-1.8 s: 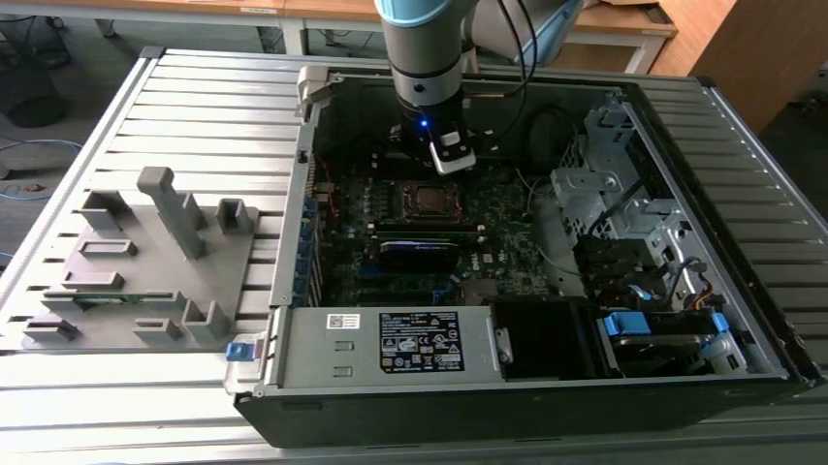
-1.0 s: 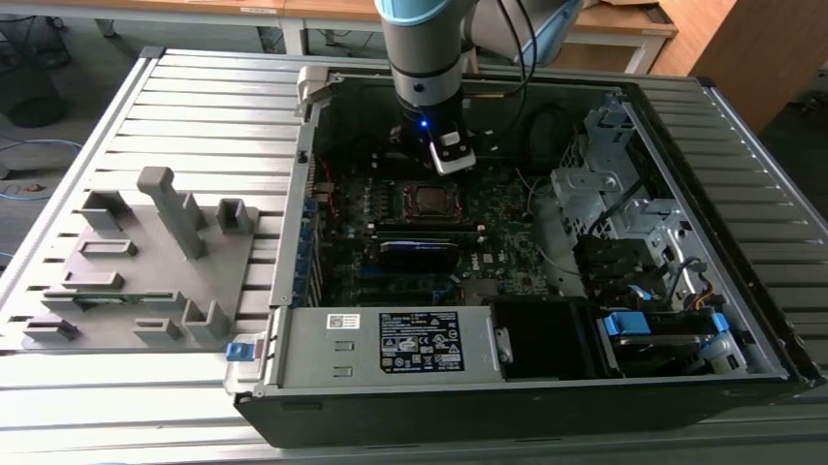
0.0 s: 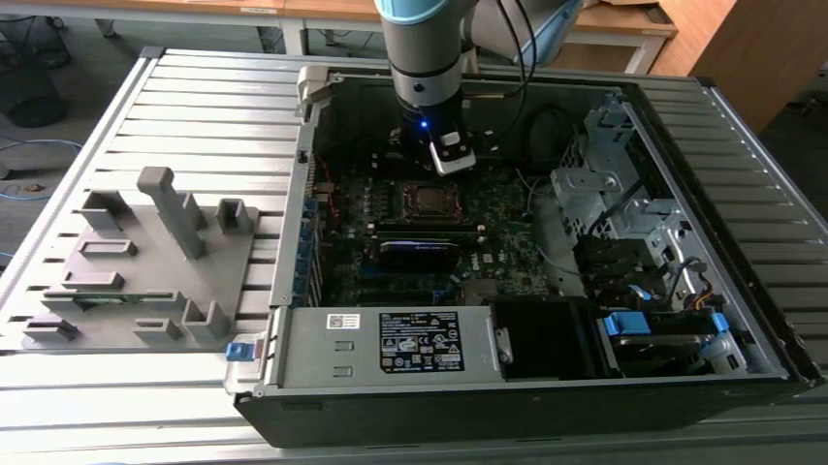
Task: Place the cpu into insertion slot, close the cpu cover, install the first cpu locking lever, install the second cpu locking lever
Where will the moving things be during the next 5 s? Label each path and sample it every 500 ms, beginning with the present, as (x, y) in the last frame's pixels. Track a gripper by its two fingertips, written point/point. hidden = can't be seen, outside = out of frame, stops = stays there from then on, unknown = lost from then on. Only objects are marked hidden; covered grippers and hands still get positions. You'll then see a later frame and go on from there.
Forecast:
gripper: (442, 177)/(442, 177) (442, 176)/(442, 176) (442, 174)/(442, 174) (442, 172)/(442, 172) (442, 172)/(442, 172) (442, 171)/(442, 171) (442, 167)/(442, 167) (442, 165)/(442, 165) (438, 164)/(438, 164) stops

